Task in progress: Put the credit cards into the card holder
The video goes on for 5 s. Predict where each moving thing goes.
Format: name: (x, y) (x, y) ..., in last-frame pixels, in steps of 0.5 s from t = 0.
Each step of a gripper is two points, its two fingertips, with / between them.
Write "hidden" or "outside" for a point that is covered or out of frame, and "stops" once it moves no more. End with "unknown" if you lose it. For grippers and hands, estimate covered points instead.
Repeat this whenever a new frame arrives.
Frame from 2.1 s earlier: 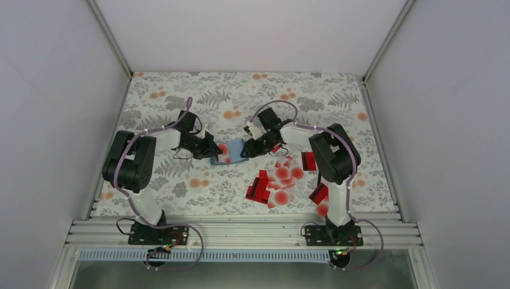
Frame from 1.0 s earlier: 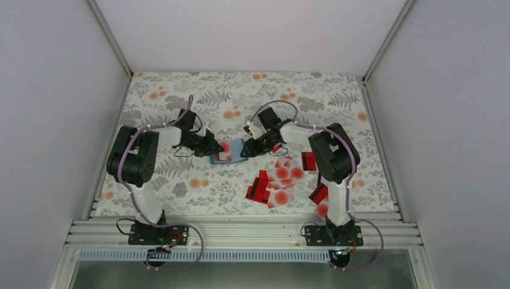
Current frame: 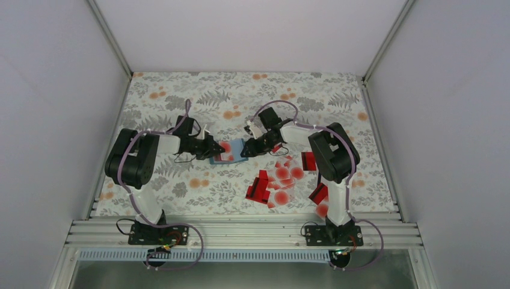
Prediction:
white card with red circles: (226, 151) (228, 150) (229, 150) (227, 150) (227, 150) (227, 151) (228, 151) (230, 150) (232, 149) (237, 150) (238, 150)
robot's left gripper: (224, 151)/(224, 151) (227, 151)/(227, 151) (227, 152)/(229, 150) (224, 151)/(231, 148) (218, 153)/(229, 149) (220, 153)/(231, 150) (222, 153)/(233, 150) (226, 151)/(237, 148) (226, 150)/(237, 147) (225, 149)/(236, 147) (226, 150)/(233, 149)

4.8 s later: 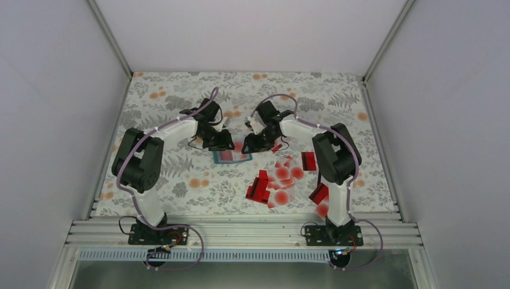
white card with red circles: (238, 150) (238, 150) (238, 150) (238, 150) (237, 150) (237, 150) (236, 150) (233, 150) (230, 150) (227, 151) (225, 151)
robot's left gripper: (226, 149)/(234, 148) (228, 151)/(231, 151) (228, 153)/(229, 153) (229, 154)/(230, 154) (230, 154)/(231, 154) (230, 154)/(231, 154) (230, 154)/(231, 154) (228, 152)/(229, 152) (218, 144)/(219, 144) (206, 146)/(207, 146) (196, 138)/(200, 138)
robot's right gripper: (243, 152)/(251, 151) (238, 146)/(245, 146) (240, 148)/(247, 148) (239, 149)/(246, 149) (239, 148)/(245, 149) (238, 148)/(244, 149) (234, 146)/(240, 147) (231, 145)/(237, 146) (228, 145)/(234, 146) (218, 146)/(224, 147) (209, 131)/(216, 131)

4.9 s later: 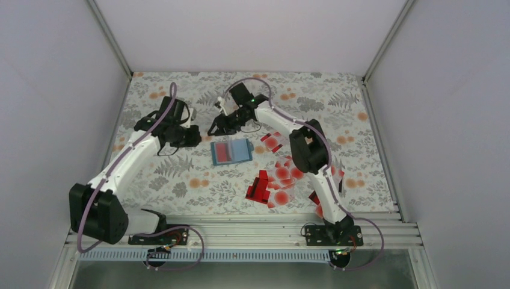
robot's left gripper: (197, 139)/(200, 139) (179, 118)/(203, 117) (183, 120)/(207, 123) (230, 135)/(247, 147) (265, 154)/(273, 174) (273, 155)/(278, 175) (276, 161)/(280, 181) (276, 162)/(280, 183) (278, 163)/(283, 183) (278, 166)/(282, 181) (278, 165)/(282, 177)
robot's right gripper: (209, 135)/(215, 135) (242, 120)/(263, 115) (280, 138)/(304, 146) (289, 157)/(310, 171) (299, 163)/(319, 179) (306, 160)/(325, 175) stops

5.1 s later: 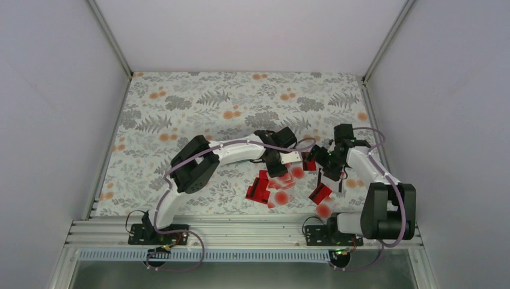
robot's left gripper: (278, 164)/(282, 175) (277, 160)/(283, 176) (276, 165)/(282, 184) (277, 169)/(281, 182) (277, 169)/(281, 181) (274, 166)/(279, 177) (271, 162)/(278, 172) (271, 168)/(277, 175) (273, 170)/(278, 175) stops
robot's right gripper: (306, 159)/(325, 174) (304, 159)/(322, 173) (303, 161)/(321, 175) (303, 163)/(321, 177) (302, 164)/(320, 178) (293, 163)/(307, 177) (288, 169)/(300, 182) (284, 173)/(295, 184) (281, 173)/(289, 184) (281, 170)/(288, 182) (281, 156)/(287, 165)

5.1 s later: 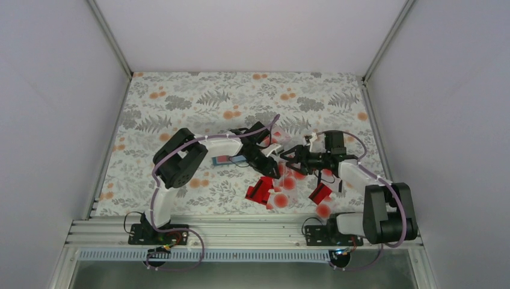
white card with red circles: (280, 173) (280, 174) (280, 178) (275, 183) (276, 182) (276, 167) (274, 149) (274, 139) (276, 133) (280, 123) (283, 115)
robot's left gripper: (274, 176)/(279, 178) (274, 178)/(279, 179) (274, 177)/(278, 178) (276, 175)/(280, 176) (271, 171)/(278, 173) (266, 152)/(274, 156) (262, 151)/(265, 153) (265, 150)/(265, 150) (268, 141)/(268, 141) (271, 133)/(271, 132) (274, 123)/(274, 123)
robot's right gripper: (280, 156)/(286, 164) (280, 159)/(285, 164) (281, 167)/(286, 171) (280, 181)/(281, 183) (281, 179)/(282, 180) (282, 163)/(283, 163) (279, 142)/(279, 142) (278, 139)/(279, 140) (274, 143)/(279, 146) (277, 136)/(278, 136) (280, 129)/(281, 129)

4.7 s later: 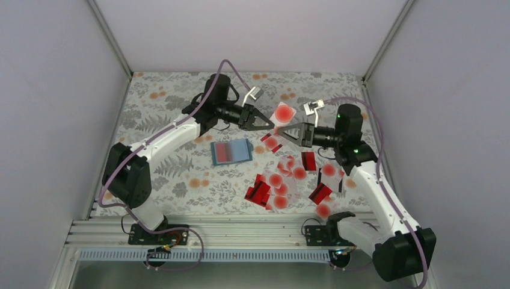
robot's left gripper: (273, 127)/(273, 126) (274, 122)/(274, 122) (273, 118)/(274, 117) (263, 132)/(265, 132) (256, 123)/(262, 126) (255, 110)/(267, 113) (270, 111)/(282, 113) (273, 109)/(286, 111) (273, 112)/(288, 114) (272, 114)/(284, 115) (270, 114)/(283, 115)
robot's right gripper: (278, 131)/(279, 131) (281, 129)/(281, 129) (282, 130)/(282, 130) (282, 134)/(282, 134) (282, 138)/(282, 138) (282, 131)/(282, 131) (280, 124)/(281, 124) stops

